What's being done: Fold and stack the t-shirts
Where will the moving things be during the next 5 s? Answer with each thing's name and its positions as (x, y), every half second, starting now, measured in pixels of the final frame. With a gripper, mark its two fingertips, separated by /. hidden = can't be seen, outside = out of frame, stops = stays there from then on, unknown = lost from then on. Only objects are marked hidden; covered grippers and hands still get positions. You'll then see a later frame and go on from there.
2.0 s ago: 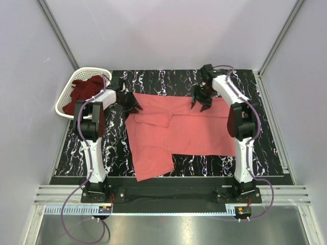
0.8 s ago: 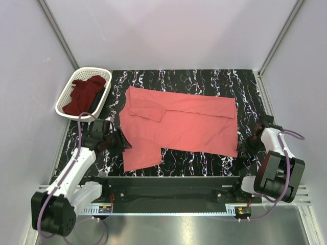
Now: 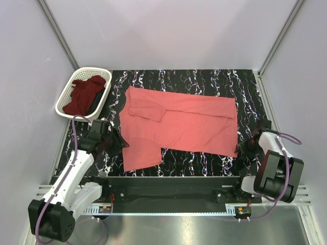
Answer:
coral pink t-shirt: (175, 126) (175, 126) (175, 126) (175, 126) (175, 125) (178, 122) (179, 117) (179, 113) (179, 111) stops
robot's left gripper: (121, 150)/(128, 145) (122, 152)/(129, 146) (123, 166)/(129, 161) (122, 171)/(129, 165) (127, 167)/(127, 167) (127, 137)/(127, 137) (135, 109)/(135, 109) (131, 94)/(131, 94) (132, 89)/(132, 89) (133, 90)/(133, 90) (129, 90)/(136, 89)
robot's right gripper: (236, 152)/(239, 158) (237, 156)/(237, 156) (237, 155)/(237, 155) (237, 155)/(237, 155) (237, 155)/(237, 155) (240, 148)/(240, 148) (239, 137)/(239, 137) (238, 128)/(238, 128) (238, 122)/(238, 122) (238, 120)/(238, 120) (236, 119)/(238, 120)

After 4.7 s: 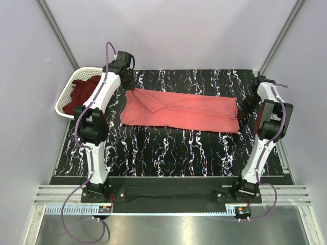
coral pink t-shirt: (179, 110) (179, 110) (179, 110) (179, 110) (179, 110) (179, 114) (177, 120) stops
robot's left gripper: (133, 89)/(133, 89) (124, 89)/(135, 86) (116, 126)/(127, 121) (117, 125)/(126, 118) (121, 127)/(128, 120) (121, 123)/(121, 123) (110, 126)/(120, 121) (145, 121)/(153, 115) (152, 117)/(156, 113) (148, 117)/(154, 112) (149, 120)/(155, 115)
robot's right gripper: (237, 118)/(237, 118) (237, 113)/(246, 119) (227, 128)/(238, 138) (229, 128)/(238, 139) (229, 128)/(235, 137) (232, 135)/(232, 135) (230, 137)/(240, 147) (226, 120)/(238, 129) (226, 123)/(238, 132) stops

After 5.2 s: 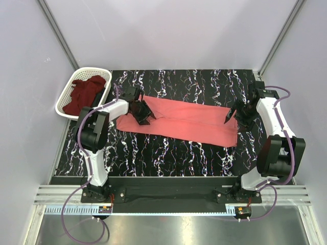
coral pink t-shirt: (177, 120) (177, 120) (177, 120) (177, 120) (177, 120) (177, 120) (177, 120) (178, 120) (173, 127) (170, 130) (168, 131)
robot's left gripper: (150, 123)/(155, 118) (157, 112)/(158, 112) (157, 102)/(164, 98) (135, 120)/(145, 117) (133, 120)/(145, 113) (137, 114)/(147, 103) (139, 120)/(147, 109) (138, 117)/(148, 108) (142, 105)/(153, 96) (142, 91)/(151, 82) (117, 86)/(130, 81)
robot's right gripper: (225, 123)/(238, 131) (225, 123)/(238, 131) (225, 125)/(238, 133) (216, 122)/(231, 127) (193, 117)/(208, 115) (184, 125)/(196, 118) (181, 124)/(192, 115) (180, 123)/(192, 118) (162, 135)/(176, 135) (159, 131)/(174, 130) (154, 101)/(169, 97)

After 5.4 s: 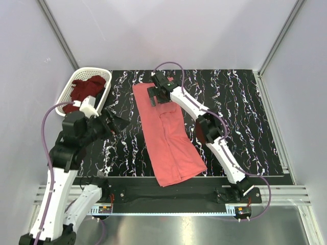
coral pink t-shirt: (167, 133) (178, 123) (183, 119) (183, 119) (183, 119) (183, 119) (183, 119) (183, 119) (183, 119) (183, 120) (184, 113)
robot's left gripper: (117, 127)/(130, 121) (123, 129)/(134, 122) (139, 149)/(152, 143) (145, 159)/(156, 153) (150, 163)/(160, 157) (155, 162)/(163, 158) (158, 162)/(160, 161) (158, 162)/(160, 161) (159, 162)/(159, 161) (156, 162)/(156, 162) (161, 141)/(161, 141)
robot's right gripper: (155, 105)/(169, 101) (172, 98)/(185, 97) (186, 99)/(201, 100) (203, 150)/(211, 152) (202, 160)/(210, 166) (202, 159)/(209, 166) (200, 159)/(207, 165) (202, 160)/(207, 164) (201, 162)/(204, 164) (202, 163)/(202, 163) (200, 150)/(200, 150)

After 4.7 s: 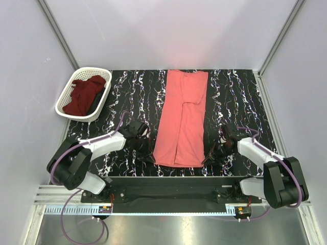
coral pink t-shirt: (182, 120) (184, 108) (183, 103) (184, 103) stops
robot's left gripper: (154, 161)/(154, 161) (166, 122)/(166, 122) (160, 114)/(160, 114) (166, 108)/(167, 107) (165, 108)/(167, 107) (158, 93)/(165, 90) (171, 111)/(174, 110) (171, 113)/(174, 111) (170, 114)/(173, 112) (169, 116)/(170, 115) (166, 117)/(167, 117)
robot's right gripper: (203, 164)/(203, 164) (200, 133)/(200, 133) (200, 115)/(200, 115) (204, 115)/(204, 115) (203, 112)/(203, 112) (208, 98)/(213, 103) (196, 109)/(200, 112) (200, 106)/(207, 108) (202, 107)/(205, 109) (203, 107)/(203, 107) (206, 104)/(206, 104)

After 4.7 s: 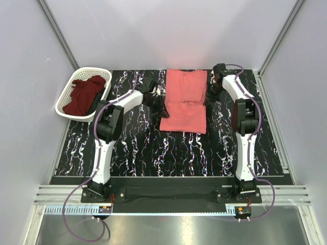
robot's left gripper: (167, 117)/(169, 116) (165, 117)/(167, 116) (169, 105)/(172, 103) (170, 107)/(173, 104) (163, 108)/(169, 104) (160, 129)/(168, 124) (161, 132)/(169, 128) (163, 131)/(169, 127) (166, 131)/(170, 128) (169, 129)/(169, 129) (169, 129)/(169, 129)
robot's right gripper: (204, 105)/(204, 105) (205, 103)/(205, 103) (205, 103)/(209, 104) (200, 110)/(204, 112) (203, 112)/(210, 116) (203, 123)/(213, 129) (206, 127)/(214, 133) (207, 126)/(214, 133) (207, 126)/(214, 133) (208, 127)/(213, 132) (209, 129)/(210, 130)

